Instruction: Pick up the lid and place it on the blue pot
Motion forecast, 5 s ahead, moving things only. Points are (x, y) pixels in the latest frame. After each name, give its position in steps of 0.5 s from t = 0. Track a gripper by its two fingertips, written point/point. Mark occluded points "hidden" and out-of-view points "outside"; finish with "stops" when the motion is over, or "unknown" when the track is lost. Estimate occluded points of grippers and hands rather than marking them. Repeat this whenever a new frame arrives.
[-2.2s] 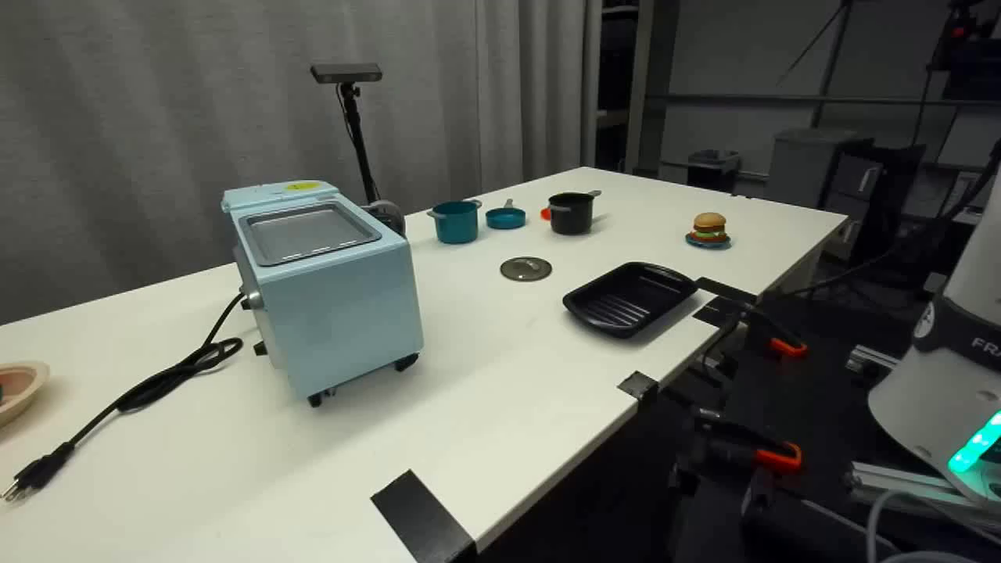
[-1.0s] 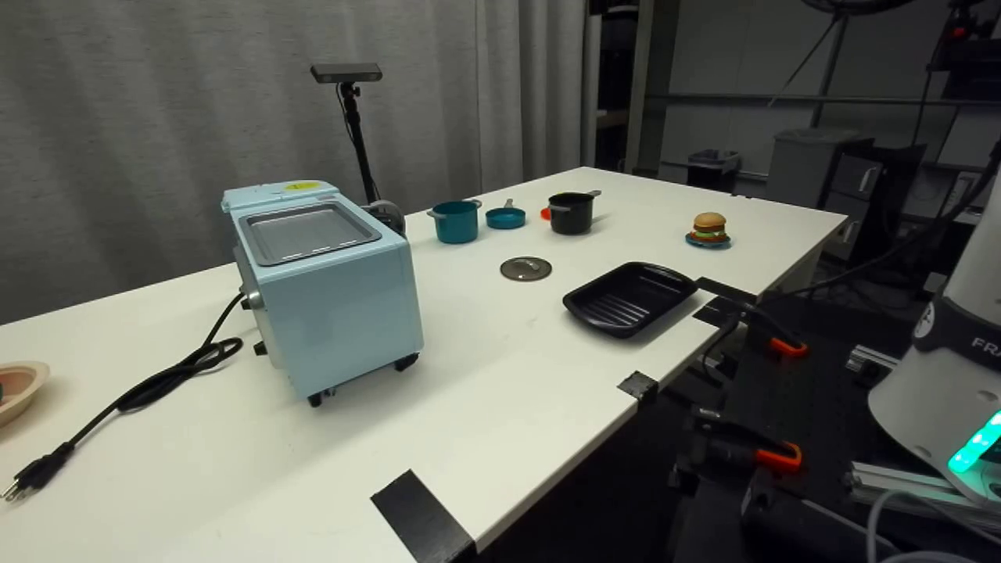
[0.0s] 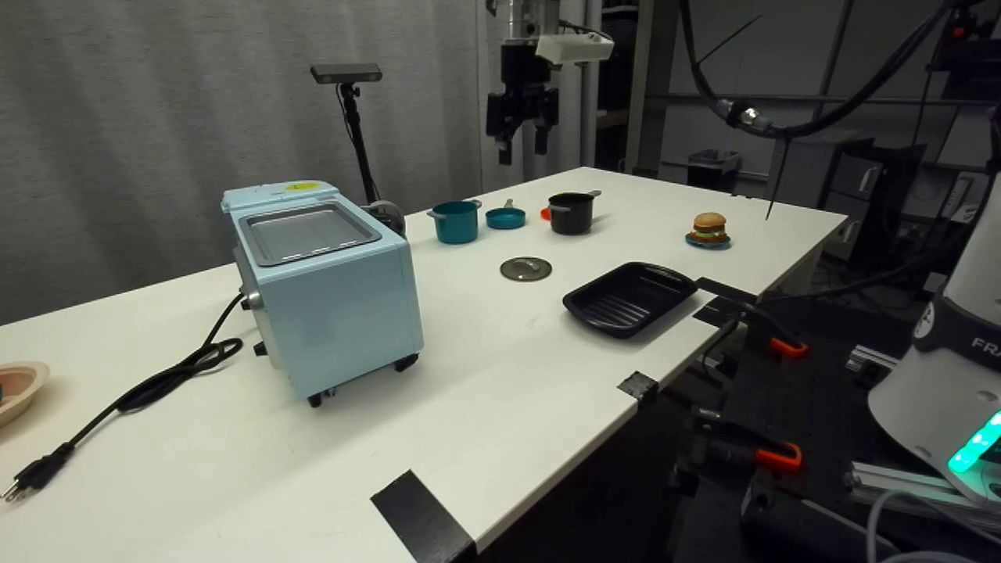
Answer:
round gray pot lid: (526, 269) (526, 269) (526, 269) (526, 269) (526, 269) (526, 269) (526, 269) (527, 267) (523, 263) (523, 251) (508, 225)
gripper: (540, 152)/(508, 162) (522, 192)/(489, 205) (533, 211)/(501, 225) (542, 212)/(510, 226) (541, 218)/(511, 234) (530, 245)/(497, 262) (536, 249)/(504, 265) (534, 259)/(508, 273) (529, 257)/(521, 261) (529, 248)/(523, 251) (516, 220)/(510, 222)

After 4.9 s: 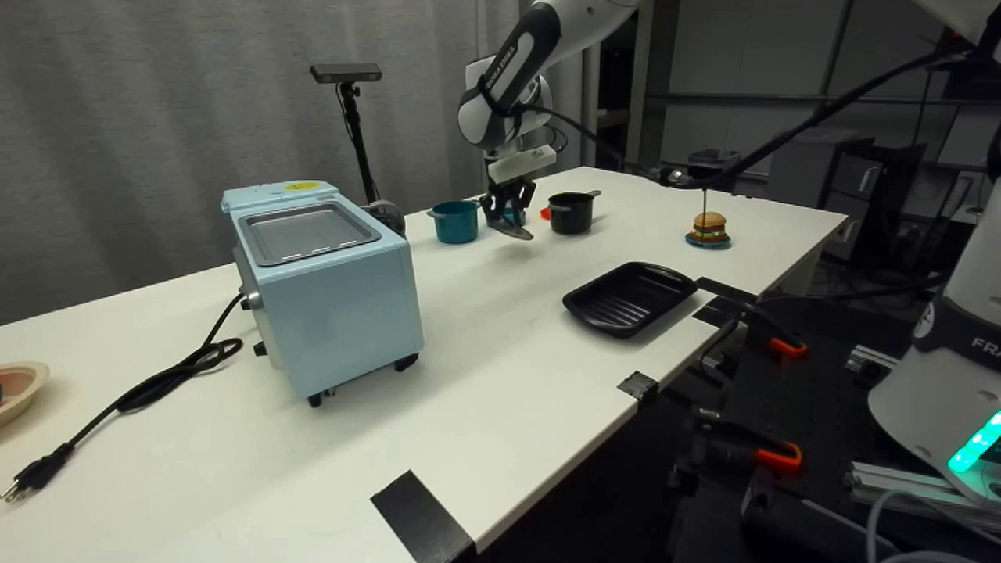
round gray pot lid: (510, 228) (496, 201) (485, 183) (479, 181) (475, 181) (467, 182) (461, 184) (463, 190) (456, 202) stops
gripper: (518, 224)/(512, 227) (504, 192)/(498, 194) (490, 176)/(484, 178) (486, 173)/(480, 175) (487, 173)/(481, 174) (470, 176)/(464, 178) (477, 179)/(471, 181) (465, 180)/(460, 182) (460, 183)/(454, 185) (469, 184)/(446, 193) (469, 177)/(438, 189)

